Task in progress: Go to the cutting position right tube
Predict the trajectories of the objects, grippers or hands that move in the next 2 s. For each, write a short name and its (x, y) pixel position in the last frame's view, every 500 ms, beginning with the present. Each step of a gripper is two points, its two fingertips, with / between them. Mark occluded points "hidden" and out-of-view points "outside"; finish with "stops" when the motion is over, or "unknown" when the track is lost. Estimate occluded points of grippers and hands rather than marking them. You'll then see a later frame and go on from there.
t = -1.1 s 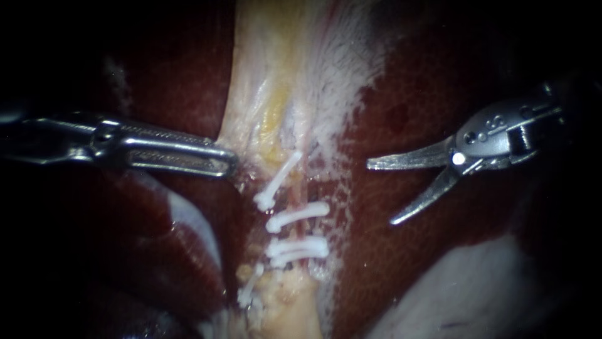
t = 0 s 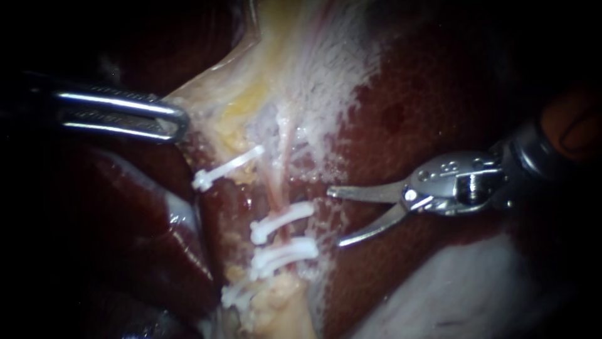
right gripper: (328, 191)/(339, 244) (313, 204)/(319, 253) (297, 215)/(299, 261) (284, 221)/(278, 263) (275, 226)/(267, 250)

